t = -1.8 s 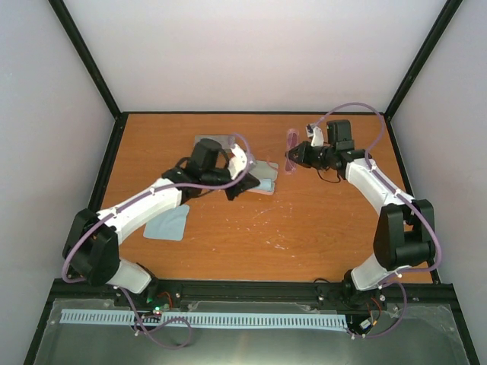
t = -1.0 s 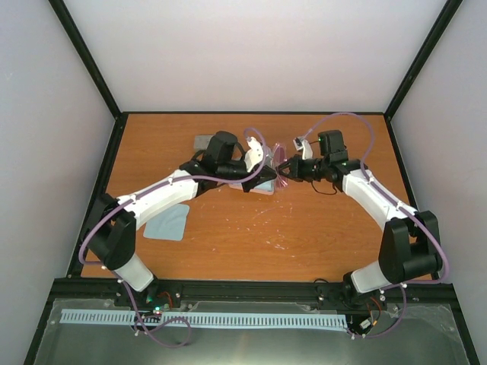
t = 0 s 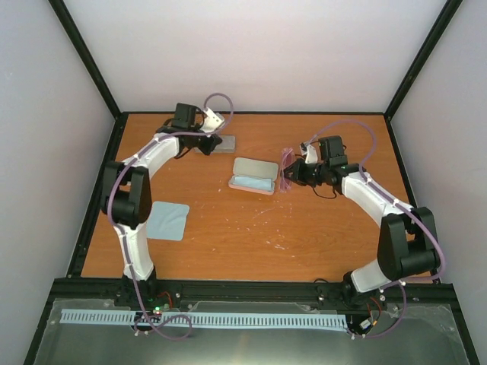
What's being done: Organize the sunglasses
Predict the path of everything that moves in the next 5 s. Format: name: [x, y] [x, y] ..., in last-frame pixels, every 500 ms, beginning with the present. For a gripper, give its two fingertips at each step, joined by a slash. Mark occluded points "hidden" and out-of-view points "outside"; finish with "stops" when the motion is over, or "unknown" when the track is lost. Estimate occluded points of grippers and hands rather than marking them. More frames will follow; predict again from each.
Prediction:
pink sunglasses: [286, 170] [284, 169] [283, 169] [280, 169] [278, 173] [274, 178] [268, 185] stops
robot's left gripper: [221, 141]/[222, 141] [231, 139]/[232, 140] [242, 156]/[242, 157] [238, 167]/[239, 168] [240, 176]/[241, 176] [244, 185]/[245, 185] stops
robot's right gripper: [282, 174]/[282, 174] [279, 175]/[279, 176] [278, 174]/[279, 174] [276, 173]/[277, 173] [273, 177]/[274, 178] [269, 181]/[270, 182] [261, 189]/[262, 189] [263, 186]/[264, 187] [262, 188]/[263, 188] [261, 187]/[263, 189] [261, 186]/[266, 190]

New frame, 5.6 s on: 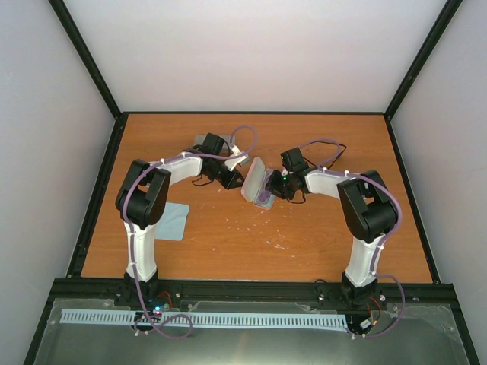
pink glasses case: [259, 184] [261, 185] [263, 187] [265, 187] [266, 187] [266, 187] [267, 187] [268, 187] [269, 188] stops
robot's left gripper: [246, 184]/[247, 185] [247, 185]/[247, 185] [247, 185]/[248, 186] [248, 186]/[249, 186] [249, 186]/[250, 187] [251, 188]/[252, 188] [252, 186]/[252, 187] [253, 185]/[253, 186] [256, 185]/[257, 186] [262, 188]/[263, 188] [269, 191]/[270, 192]
robot's right gripper: [265, 188]/[271, 191] [268, 189]/[274, 192] [270, 190]/[278, 194] [273, 191]/[280, 194] [279, 192]/[282, 193] [276, 191]/[278, 192] [285, 188]/[289, 190] [294, 200]/[295, 200] [286, 195]/[286, 195] [284, 195]/[284, 195] [282, 196]/[283, 197]

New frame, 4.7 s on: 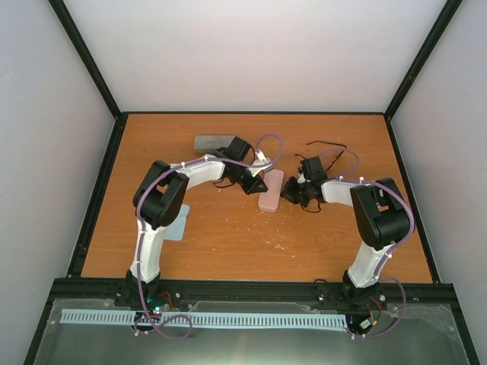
pink glasses case: [270, 190] [270, 190] [270, 190] [270, 190] [270, 190] [270, 190] [271, 190] [275, 189] [283, 188] stops
grey glasses case: [215, 144] [215, 144] [215, 144] [215, 144] [215, 144] [215, 144] [215, 144] [222, 145] [233, 148] stops
robot's left gripper: [267, 190]/[267, 191] [256, 171]/[263, 180] [186, 154]/[206, 165] [161, 166]/[175, 176] [167, 118]/[177, 124] [191, 127]/[199, 132] [190, 121]/[199, 127] [197, 136]/[204, 141] [217, 150]/[223, 155] [211, 146]/[219, 151] [211, 146]/[219, 151]
robot's right gripper: [281, 195]/[282, 195] [291, 196]/[294, 198] [305, 191]/[312, 194] [282, 173]/[290, 175] [248, 168]/[249, 168] [246, 176]/[246, 176] [251, 191]/[251, 192] [259, 196]/[261, 197] [255, 182]/[263, 184] [249, 149]/[253, 150] [252, 147]/[254, 147]

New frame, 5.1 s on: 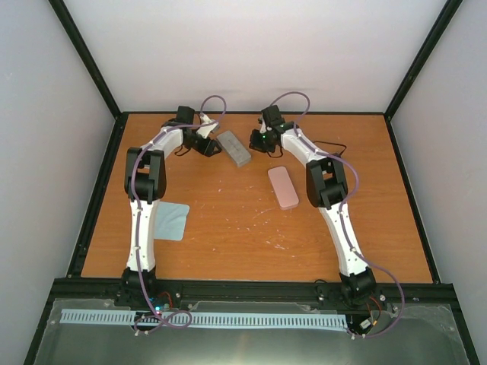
grey glasses case: [234, 148] [232, 156] [231, 165] [234, 171] [234, 171] [233, 171] [229, 171] stops
robot's left gripper: [211, 146]/[219, 151] [214, 147]/[223, 152] [213, 156]/[222, 162] [201, 158]/[213, 165] [200, 177]/[203, 180] [208, 186]/[212, 189] [204, 176]/[212, 181] [203, 164]/[215, 173] [176, 159]/[193, 168] [172, 169]/[189, 176] [172, 168]/[189, 175]
robot's right gripper: [249, 147]/[251, 148] [242, 159]/[243, 159] [230, 178]/[232, 179] [240, 171]/[243, 171] [252, 150]/[252, 150] [255, 162]/[255, 162] [255, 176]/[255, 176] [248, 188]/[255, 188] [238, 176]/[249, 171] [229, 181]/[243, 171] [226, 180]/[241, 167]

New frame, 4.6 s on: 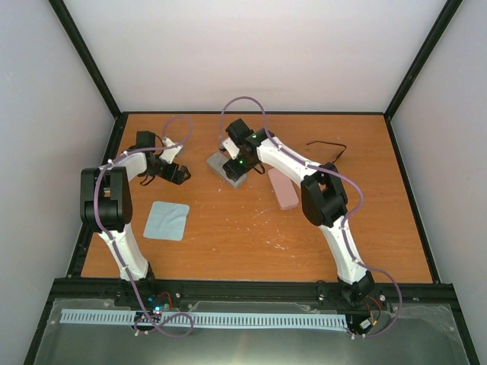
robot's left gripper: [172, 169]/[189, 176] [172, 167]/[189, 175] [173, 167]/[190, 174] [174, 166]/[191, 173] [185, 169]/[200, 177] [201, 171]/[213, 177] [207, 169]/[215, 173] [207, 171]/[215, 175] [210, 172]/[218, 177] [213, 170]/[221, 176] [214, 170]/[222, 176]
robot's right gripper: [229, 178]/[242, 166] [225, 182]/[240, 169] [226, 183]/[238, 172] [226, 186]/[239, 176] [225, 187]/[237, 179] [223, 186]/[234, 184] [222, 188]/[233, 187] [221, 184]/[231, 184] [223, 184]/[234, 185] [224, 182]/[236, 185] [227, 180]/[239, 183]

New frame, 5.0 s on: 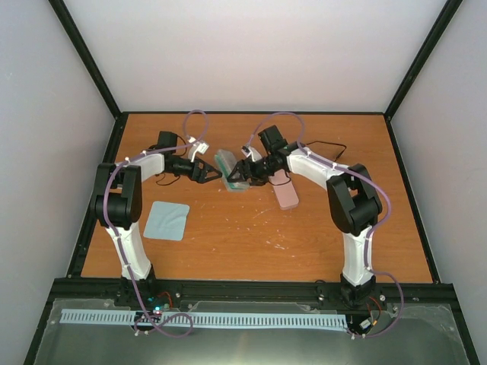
grey glasses case: [232, 170] [228, 163] [225, 158] [226, 159] [227, 160] [229, 162] [233, 164] [236, 165] [240, 165] stops
robot's left gripper: [214, 170]/[222, 176] [213, 179]/[223, 186] [212, 158]/[220, 165] [215, 161]/[219, 167] [215, 160]/[220, 166] [219, 161]/[225, 166] [220, 163]/[227, 169] [221, 163]/[229, 171] [222, 164]/[231, 172] [226, 168]/[235, 177] [230, 175]/[240, 185]
robot's right gripper: [227, 180]/[239, 183] [222, 169]/[231, 170] [224, 173]/[234, 173] [225, 173]/[235, 173] [225, 176]/[235, 176] [226, 176]/[237, 176] [228, 177]/[240, 179] [229, 176]/[242, 179] [233, 173]/[246, 177] [237, 175]/[251, 180] [234, 165]/[246, 170]

